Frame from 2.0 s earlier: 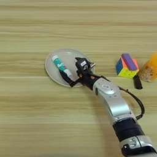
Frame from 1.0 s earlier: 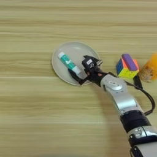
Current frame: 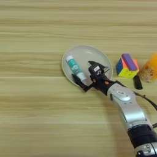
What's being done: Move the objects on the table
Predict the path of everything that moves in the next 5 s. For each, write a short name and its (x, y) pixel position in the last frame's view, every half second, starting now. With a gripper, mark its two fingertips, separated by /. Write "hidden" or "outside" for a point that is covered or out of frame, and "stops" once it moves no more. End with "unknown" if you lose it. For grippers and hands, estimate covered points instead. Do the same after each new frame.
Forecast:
Rubik's cube: (127, 67) (127, 67) (127, 67) (127, 67) (127, 67) (127, 67) (127, 67) (126, 67) (124, 65) stops
purple rectangular block: (129, 62) (129, 62) (129, 62) (129, 62) (129, 62) (129, 62) (129, 62) (128, 62) (126, 60) stops
black robot gripper: (72, 74)/(88, 61) (73, 71)/(90, 58) (74, 61)/(92, 49) (97, 58)/(120, 50) (116, 56)/(142, 52) (116, 59)/(141, 56) (116, 61)/(139, 59) (117, 63)/(136, 61) (117, 63)/(133, 61) stops

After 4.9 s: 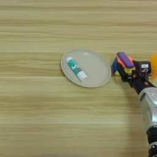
Rubik's cube: (123, 65) (124, 62) (120, 56) (104, 55) (97, 61) (95, 63) (94, 63) stops
purple rectangular block: (125, 60) (125, 57) (122, 51) (105, 50) (97, 56) (95, 57) stops
black robot gripper: (117, 62)/(133, 60) (117, 59)/(133, 57) (114, 54)/(130, 51) (98, 53)/(112, 49) (91, 59)/(104, 54) (88, 61)/(101, 56) (85, 62)/(102, 56) (83, 62)/(104, 54) (86, 59)/(106, 50) (88, 58)/(104, 51) (89, 58)/(100, 52)

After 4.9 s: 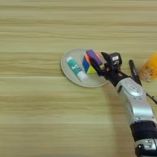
purple rectangular block: (94, 58) (93, 58) (93, 58) (92, 58) (81, 54) (59, 69) (57, 74) (56, 78) (54, 82) (53, 84) (51, 87)
black robot gripper: (90, 58)/(101, 52) (88, 58)/(94, 53) (88, 58)/(93, 53) (87, 59)/(93, 54) (76, 54)/(82, 49) (53, 69)/(58, 64) (51, 73)/(57, 68) (50, 78)/(55, 72) (49, 82)/(54, 76) (47, 85)/(52, 79) (46, 88)/(51, 81)

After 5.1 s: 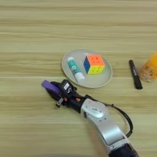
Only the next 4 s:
Rubik's cube: (94, 64) (94, 64) (94, 64) (94, 64) (94, 64) (94, 64) (94, 65) (96, 61) (117, 52)
black robot gripper: (46, 88)/(51, 82) (45, 86)/(52, 79) (47, 77)/(59, 66) (66, 62)/(84, 53) (83, 56)/(105, 49) (83, 59)/(103, 54) (83, 61)/(101, 57) (86, 60)/(103, 54) (105, 50)/(126, 46)

